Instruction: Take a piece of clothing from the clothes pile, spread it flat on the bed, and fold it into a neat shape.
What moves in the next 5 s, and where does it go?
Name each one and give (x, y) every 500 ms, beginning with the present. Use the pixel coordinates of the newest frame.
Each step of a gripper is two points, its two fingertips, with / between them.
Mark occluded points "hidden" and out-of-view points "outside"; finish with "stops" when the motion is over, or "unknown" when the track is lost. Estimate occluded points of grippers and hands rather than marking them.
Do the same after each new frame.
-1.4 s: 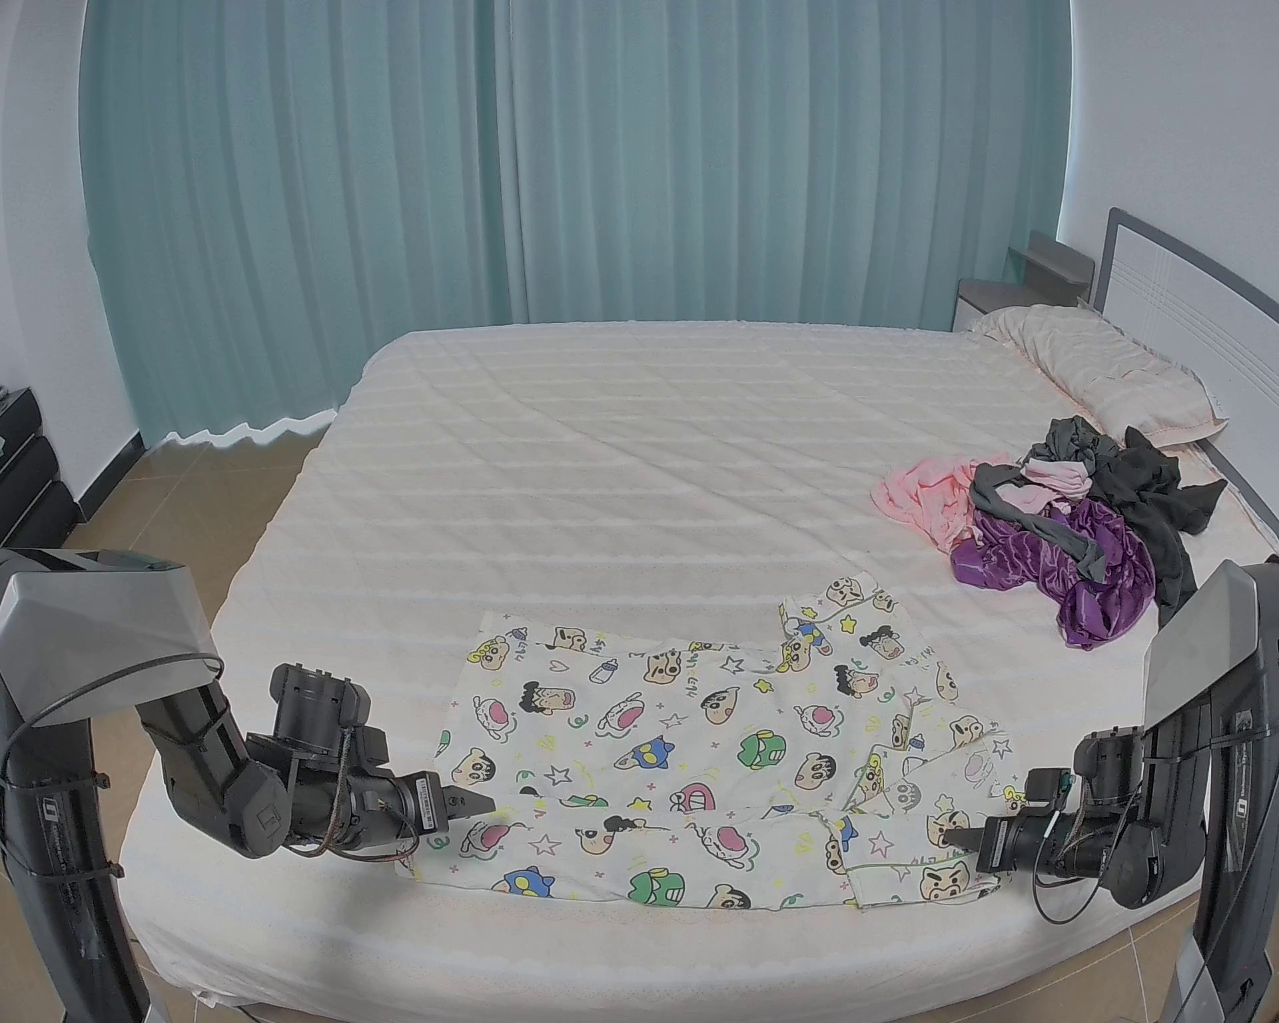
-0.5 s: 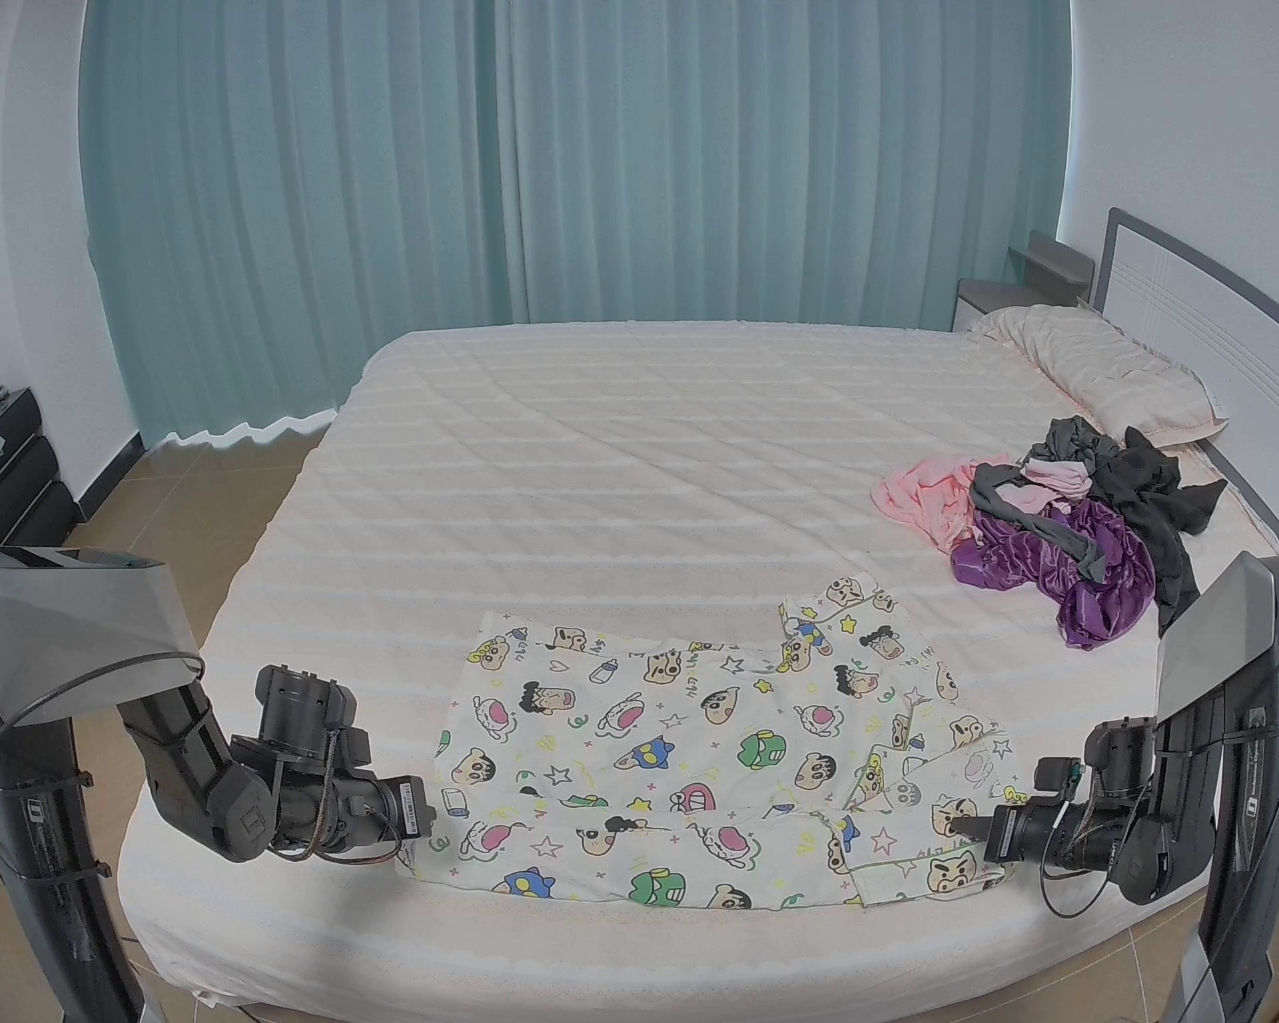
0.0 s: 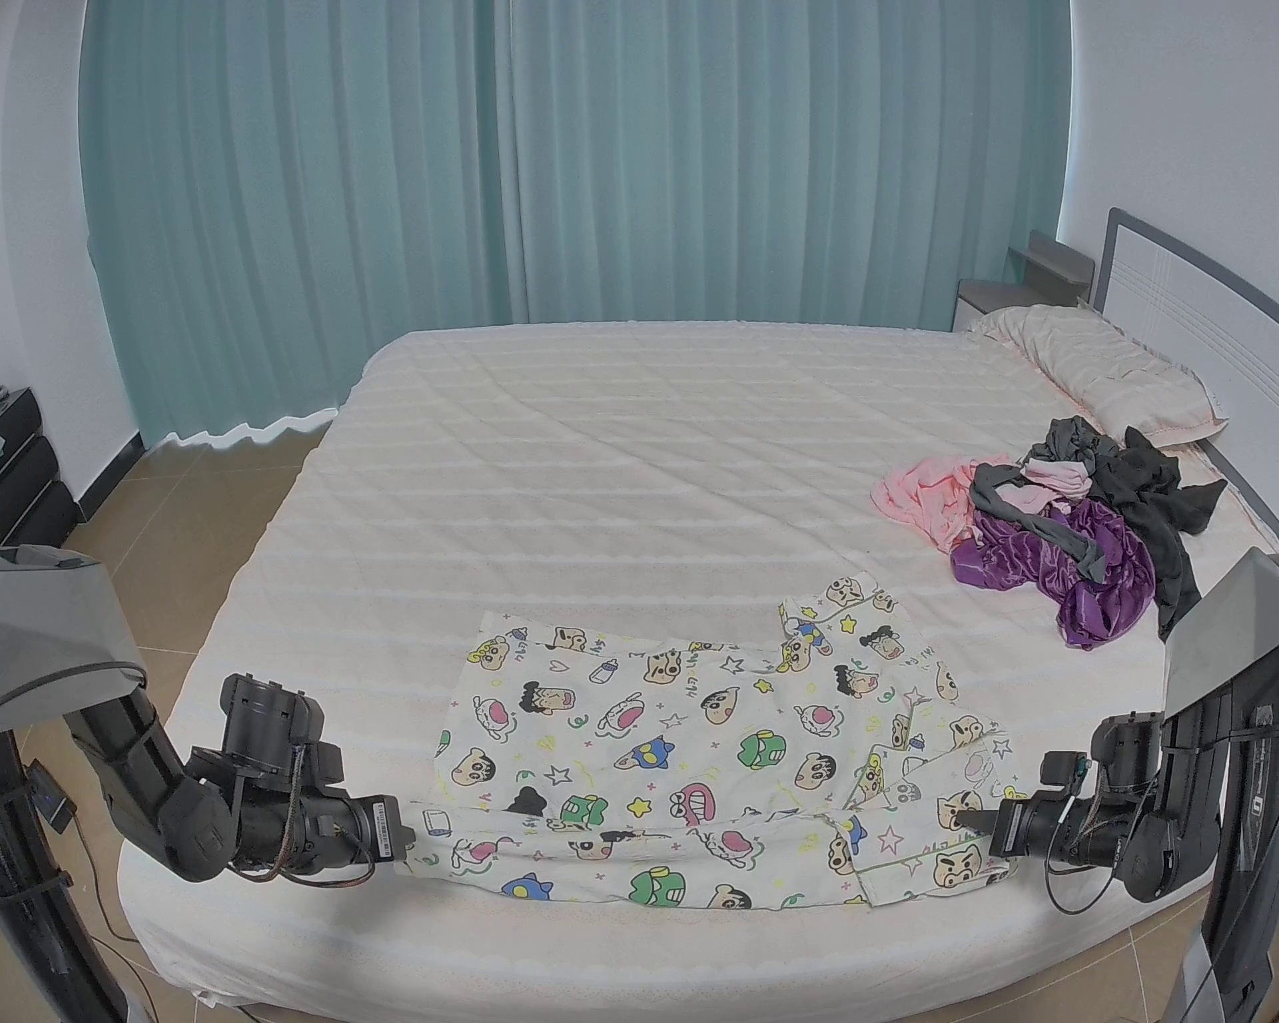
white cartoon-print shirt: (717, 763) (717, 763) (717, 763) (717, 763) (717, 758) (717, 756) (718, 757) (716, 770) (712, 792) stops
robot's left gripper: (409, 834)/(413, 834) (392, 900)/(395, 900) (401, 880)/(405, 879) (429, 791)/(433, 789) (412, 787)/(415, 786) (413, 784)/(417, 781) (384, 800)/(461, 758) (377, 784)/(437, 712) (377, 779)/(436, 706) (403, 696)/(464, 641) (445, 690)/(508, 658)
robot's right gripper: (961, 816)/(963, 815) (962, 810)/(965, 810) (962, 809)/(965, 809) (965, 796)/(968, 796) (964, 769)/(966, 769) (953, 766)/(956, 767) (947, 739)/(1002, 752) (955, 728)/(1009, 751) (954, 724)/(1008, 748) (949, 724)/(1003, 749) (927, 738)/(984, 760)

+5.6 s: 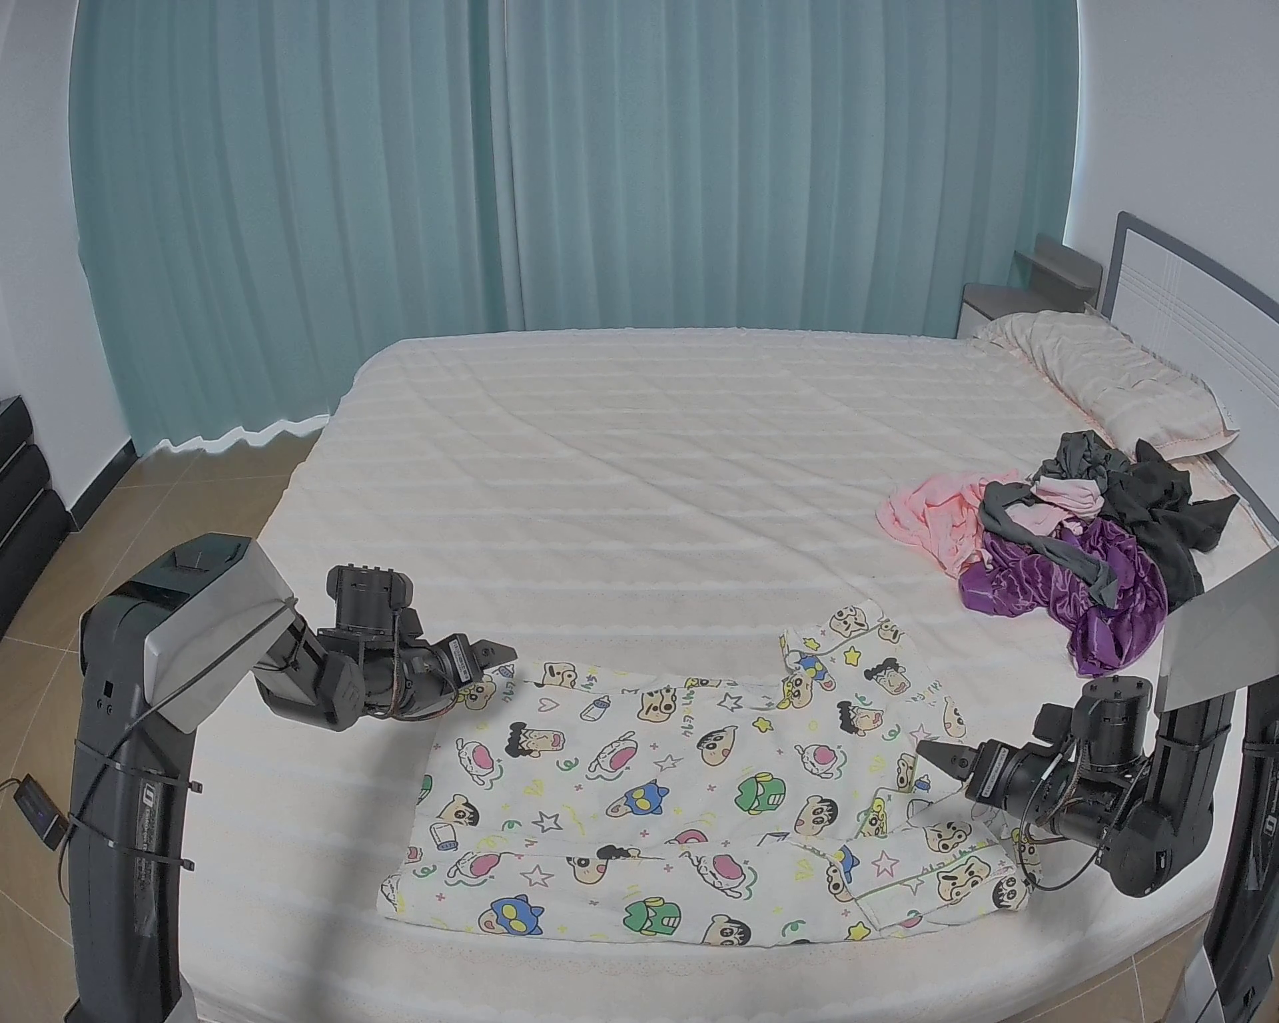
robot's left gripper: (450, 685)/(511, 656) (478, 676)/(487, 672) (469, 662)/(472, 661) (465, 656)/(476, 649) (450, 668)/(508, 635) (471, 677)/(523, 657) (478, 667)/(481, 665) (455, 660)/(458, 658) (445, 648)/(448, 646) (444, 650)/(446, 648) (442, 630)/(444, 628)
robot's right gripper: (922, 745)/(980, 766) (917, 754)/(976, 774) (918, 756)/(977, 777) (919, 749)/(978, 770) (919, 742)/(979, 764) (913, 709)/(973, 730) (901, 650)/(961, 674) (887, 636)/(945, 661) (869, 630)/(929, 654) (886, 652)/(890, 654) (900, 625)/(902, 626)

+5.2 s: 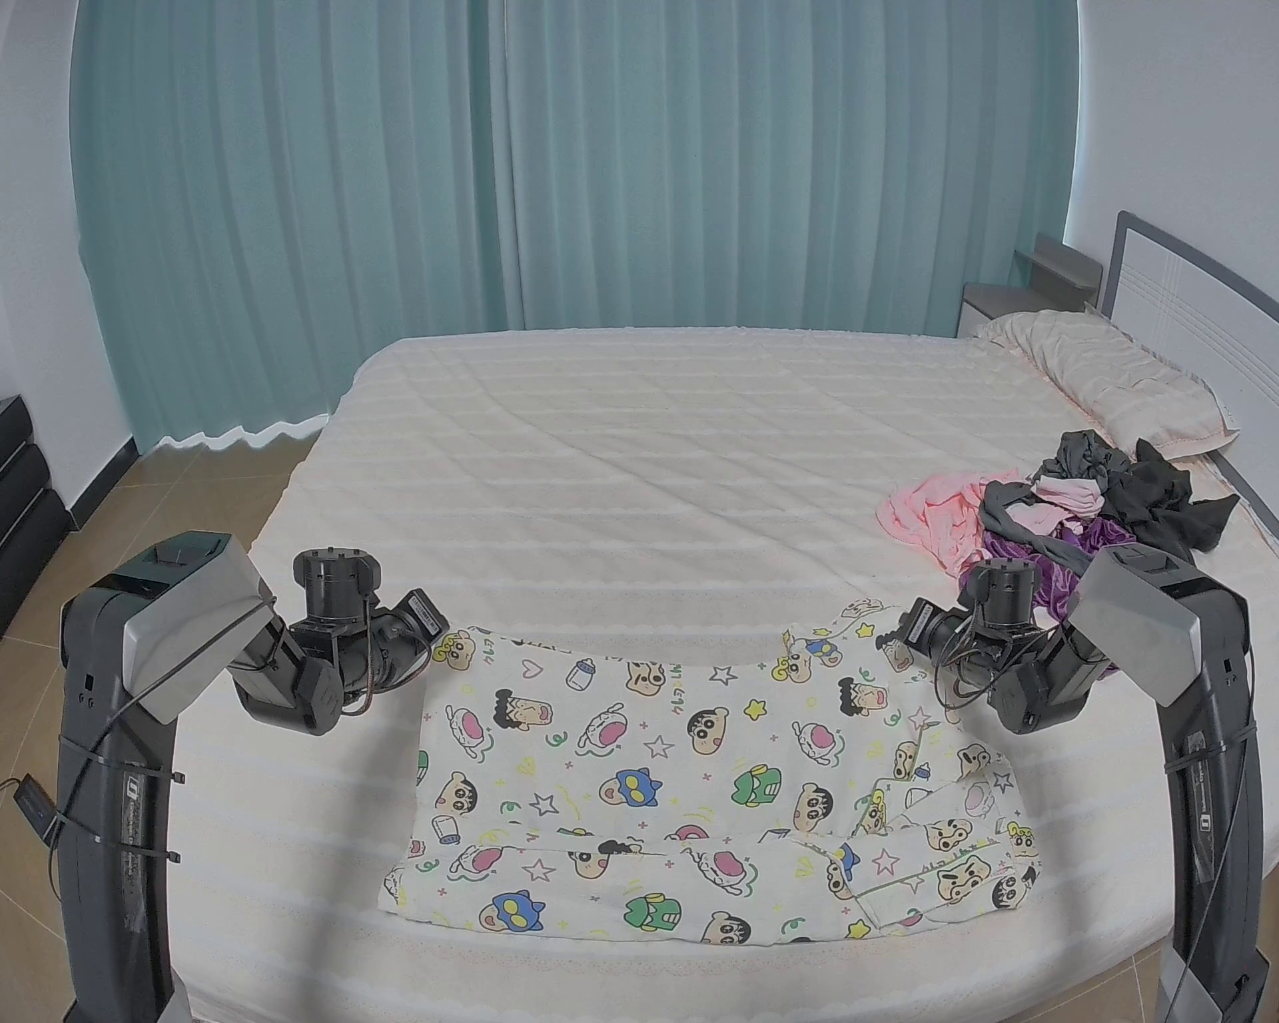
white cartoon-print shirt: (709, 785) (709, 775) (709, 783) (708, 792) (708, 816) (709, 828) stops
robot's left gripper: (438, 623)/(440, 621) (434, 612)/(436, 609) (431, 623)/(434, 620) (407, 640)/(410, 638) (394, 713)/(397, 712) (395, 784)/(398, 783) (378, 805)/(418, 798) (364, 817)/(423, 776) (359, 812)/(411, 760) (360, 808)/(408, 749) (363, 797)/(411, 740)
robot's right gripper: (906, 618)/(908, 619) (911, 610)/(913, 611) (915, 616)/(916, 616) (930, 624)/(931, 625) (945, 689)/(947, 689) (954, 790)/(956, 790) (930, 807)/(975, 802) (934, 781)/(990, 794) (975, 782)/(1029, 802) (938, 779)/(994, 794) (925, 795)/(949, 799)

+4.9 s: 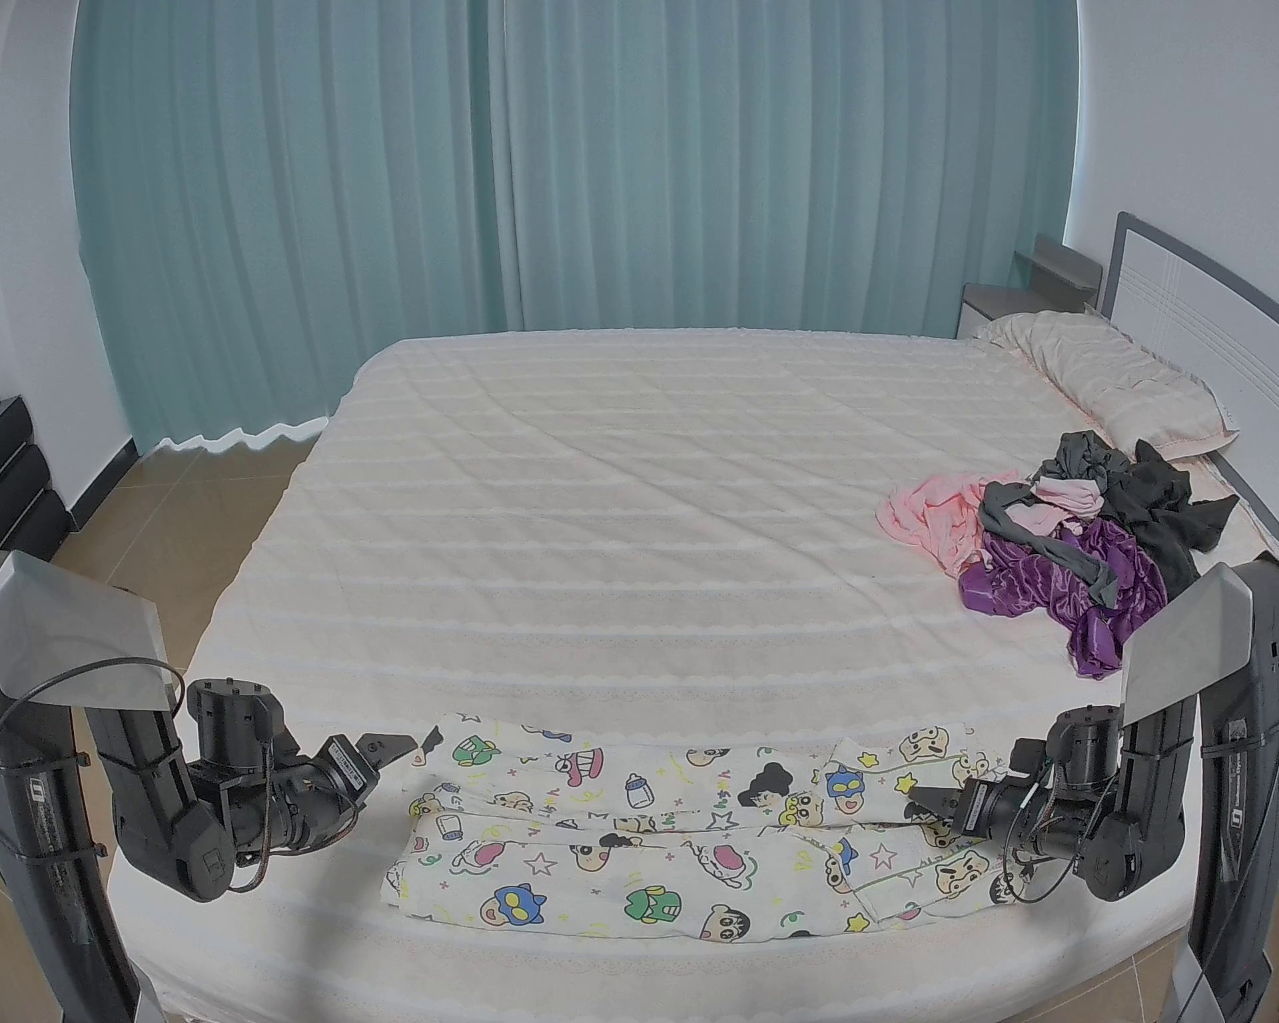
robot's left gripper: (363, 802)/(412, 744) (362, 801)/(411, 745) (363, 804)/(412, 748) (362, 805)/(412, 749) (362, 810)/(413, 756) (362, 811)/(413, 759) (382, 777)/(438, 729) (409, 792)/(477, 761) (420, 796)/(475, 775) (420, 780)/(423, 779) (418, 740)/(421, 738)
robot's right gripper: (913, 790)/(959, 799) (959, 799)/(961, 800) (956, 785)/(994, 798) (935, 717)/(992, 741) (869, 732)/(928, 755) (888, 736)/(942, 767) (920, 683)/(963, 733) stops

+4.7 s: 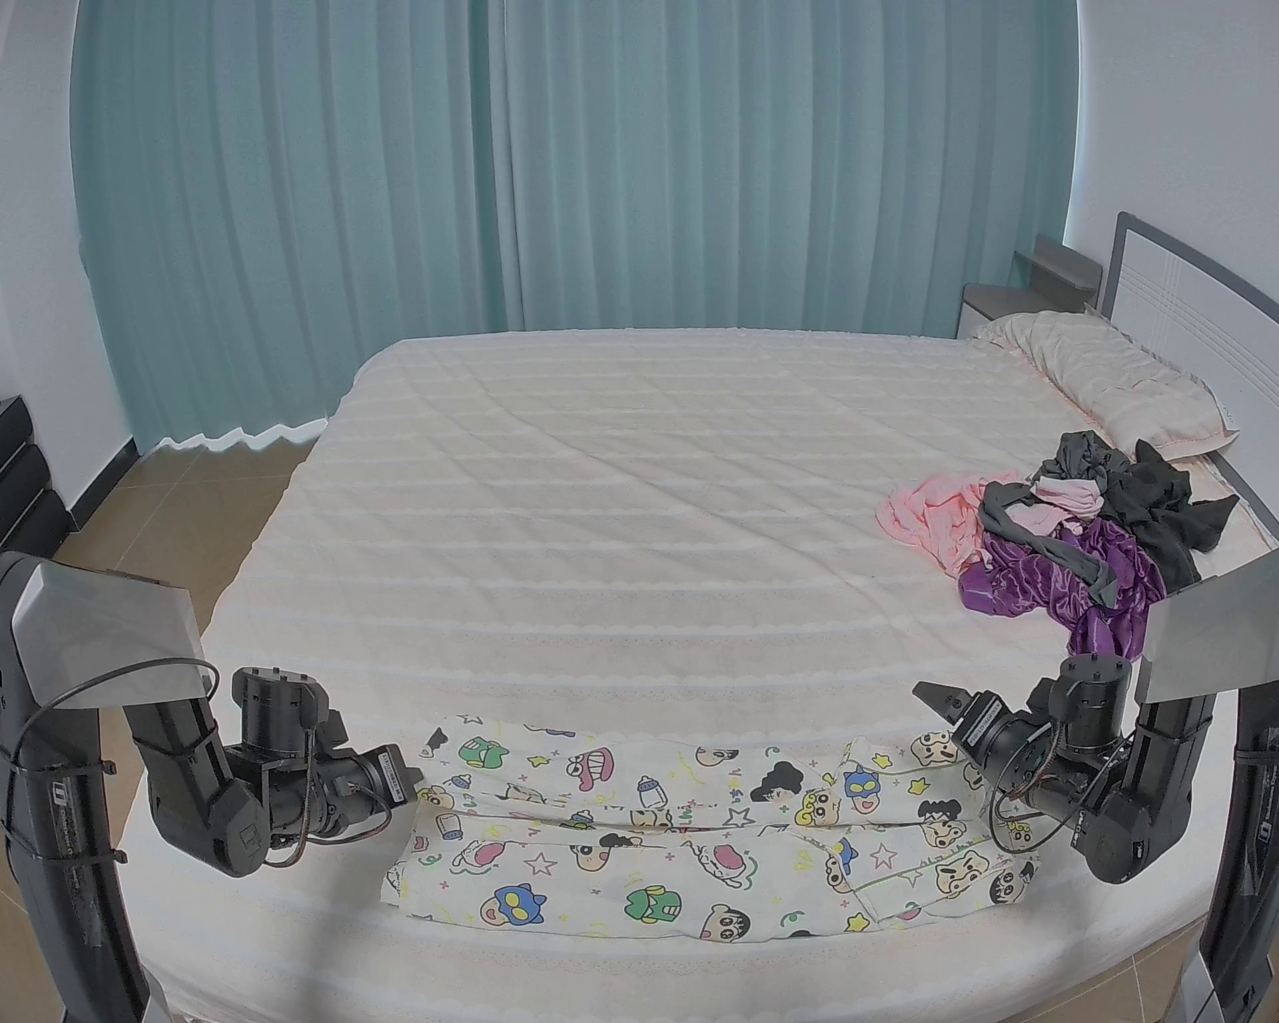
robot's left gripper: (417, 775)/(420, 774) (420, 724)/(423, 723) (422, 692)/(425, 690) (408, 789)/(411, 788) (394, 832)/(418, 829) (356, 844)/(417, 812) (366, 832)/(433, 805) (392, 817)/(463, 800) (405, 821)/(480, 809) (394, 820)/(473, 816) (415, 825)/(474, 825)
robot's right gripper: (920, 689)/(964, 739) (919, 693)/(964, 744) (915, 703)/(961, 753) (914, 713)/(961, 761) (912, 714)/(959, 762) (908, 696)/(954, 744) stops

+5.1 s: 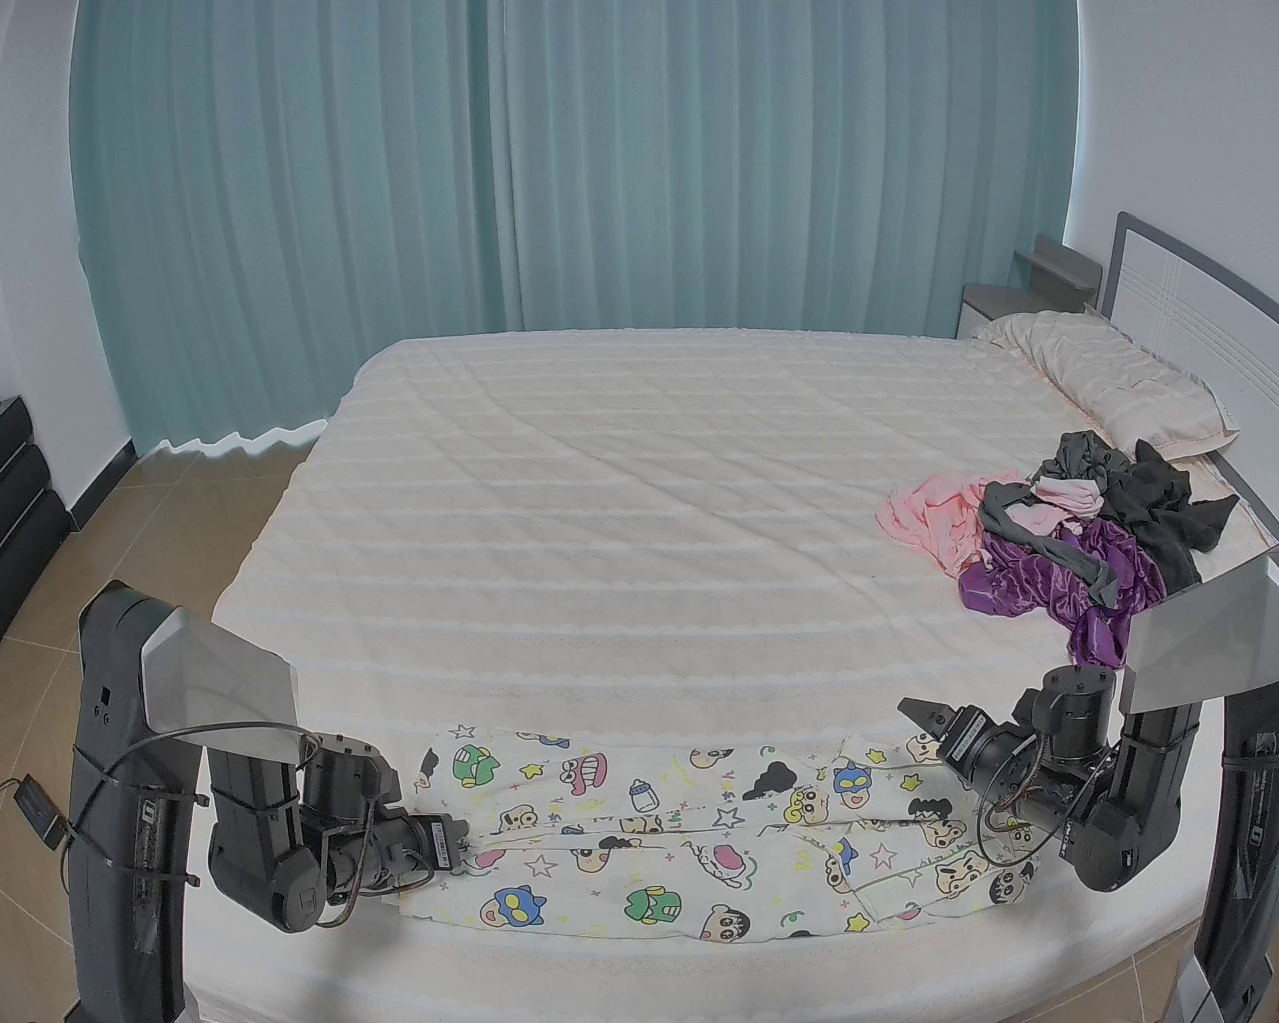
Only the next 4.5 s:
white cartoon-print shirt: (712, 835) (709, 833) (674, 830) (589, 824) (449, 818) (416, 812) (459, 818) (498, 825) (526, 831) (527, 833)
robot's left gripper: (436, 824)/(464, 824) (446, 808)/(451, 807) (388, 780)/(393, 778) (285, 746)/(288, 743) (141, 709)/(143, 705) (164, 674)/(166, 670) (328, 720)/(333, 717) (553, 782)/(560, 779) (582, 809)/(650, 784) (536, 788)/(632, 731)

